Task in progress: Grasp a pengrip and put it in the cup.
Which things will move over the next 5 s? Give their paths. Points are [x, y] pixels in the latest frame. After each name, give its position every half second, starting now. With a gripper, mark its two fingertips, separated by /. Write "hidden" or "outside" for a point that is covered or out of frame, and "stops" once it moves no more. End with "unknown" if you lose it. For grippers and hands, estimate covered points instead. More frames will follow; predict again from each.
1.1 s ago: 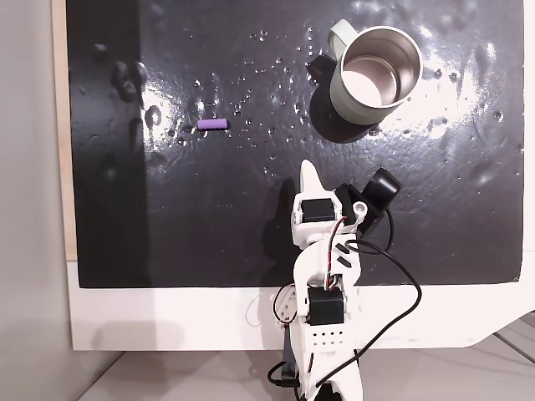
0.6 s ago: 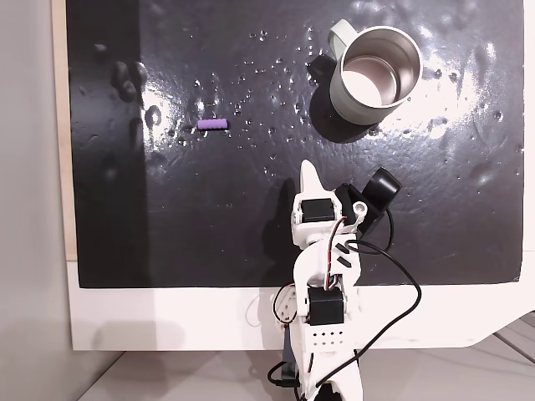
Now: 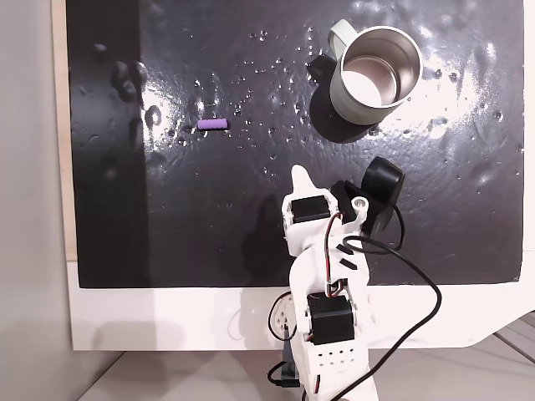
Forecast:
purple pen grip: [212, 124] [212, 124] [212, 124] hidden hidden hidden hidden hidden hidden [339, 73] [377, 81]
gripper: [303, 169]/[303, 169] [281, 129]/[286, 95] [259, 102]/[262, 66] [227, 126]/[224, 95] [222, 134]/[219, 106] [216, 130]/[214, 115] [214, 129]/[214, 128] [194, 85]/[193, 83] [250, 69]/[250, 67] [365, 69]/[366, 67] [399, 69]/[423, 30]

